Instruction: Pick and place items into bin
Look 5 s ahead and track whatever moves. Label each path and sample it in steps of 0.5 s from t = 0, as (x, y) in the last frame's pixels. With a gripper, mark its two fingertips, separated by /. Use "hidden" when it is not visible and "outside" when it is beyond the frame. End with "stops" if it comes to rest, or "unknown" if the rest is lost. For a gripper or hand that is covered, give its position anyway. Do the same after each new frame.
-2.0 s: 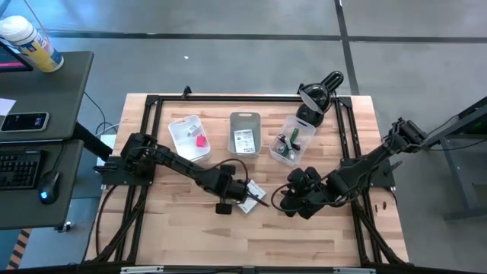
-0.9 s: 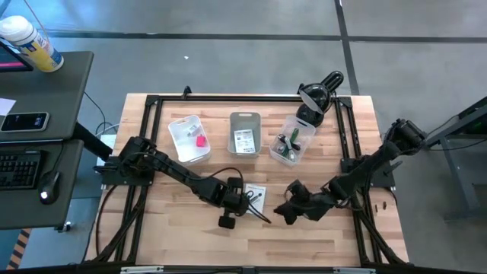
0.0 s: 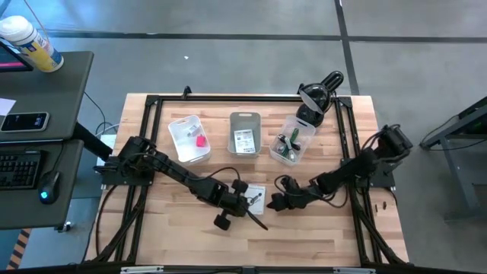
robot's left gripper: (241, 208)/(241, 208) (240, 202)/(240, 202) (245, 197)/(245, 197) (247, 202)/(247, 202) (250, 205)/(250, 205) (249, 202)/(249, 202) (247, 202)/(247, 202) (248, 202)/(248, 202) (245, 196)/(245, 196) (253, 200)/(253, 200) (249, 204)/(249, 204)

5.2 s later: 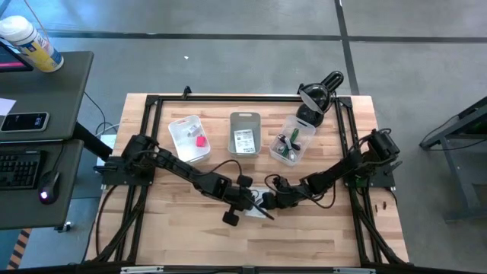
robot's right gripper: (258, 206)/(265, 205) (258, 207)/(264, 206) (258, 207)/(264, 206) (257, 206)/(263, 205) (257, 206)/(264, 205) (257, 205)/(264, 205) (252, 206)/(257, 206) (255, 208)/(260, 209) (258, 213)/(266, 212) (261, 212)/(271, 212) (267, 207)/(278, 207)

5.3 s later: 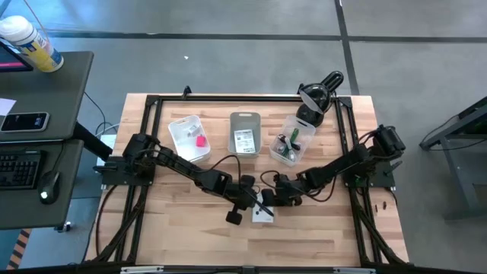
robot's right gripper: (263, 205)/(274, 205) (264, 208)/(271, 208) (268, 208)/(268, 208) (271, 205)/(272, 205) (275, 200)/(275, 200) (275, 205)/(275, 205) (278, 206)/(278, 206) (272, 206)/(272, 206) (271, 210)/(271, 210) (271, 217)/(272, 217) (268, 221)/(273, 218)

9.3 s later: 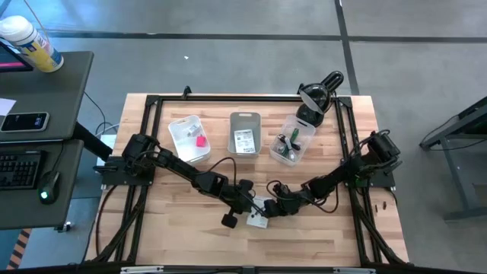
small white box with cable picture: (259, 212) (259, 210) (257, 210) (257, 210) (255, 205) (251, 197) (250, 175) (252, 157) (254, 144) (256, 137) (256, 135)
robot's left gripper: (248, 211)/(248, 211) (248, 212)/(248, 212) (253, 207)/(253, 207) (251, 198)/(251, 198) (239, 179)/(239, 179) (231, 172)/(231, 172) (228, 172)/(228, 172) (226, 175)/(226, 175) (217, 178)/(217, 178) (211, 181)/(211, 181) (208, 176)/(208, 176)
robot's right gripper: (261, 212)/(265, 212) (261, 209)/(263, 209) (261, 209)/(262, 209) (261, 209)/(262, 208) (258, 207)/(259, 206) (255, 200)/(256, 199) (253, 179)/(253, 178) (257, 156)/(258, 156) (257, 145)/(258, 144) (258, 139)/(259, 138) (259, 137)/(260, 136)

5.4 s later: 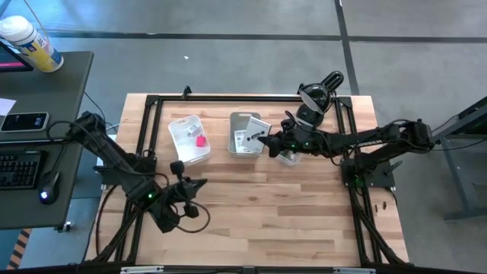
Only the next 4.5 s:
small white box with cable picture: (256, 135) (248, 136) (243, 130) (245, 132) (244, 139) stops
robot's left gripper: (207, 178)/(207, 178) (209, 190)/(209, 190) (206, 196)/(206, 196) (205, 193)/(205, 193) (203, 190)/(203, 190) (203, 187)/(203, 188) (213, 172)/(213, 172) (246, 161)/(246, 161) (226, 139)/(226, 139) (213, 139)/(213, 139)
robot's right gripper: (259, 137)/(260, 137) (249, 139)/(250, 138) (243, 132)/(245, 131) (246, 132)/(248, 131) (244, 131)/(249, 129) (241, 127)/(246, 123) (249, 127)/(253, 120) (271, 130)/(276, 122) (290, 141)/(295, 134) (301, 146)/(301, 138)

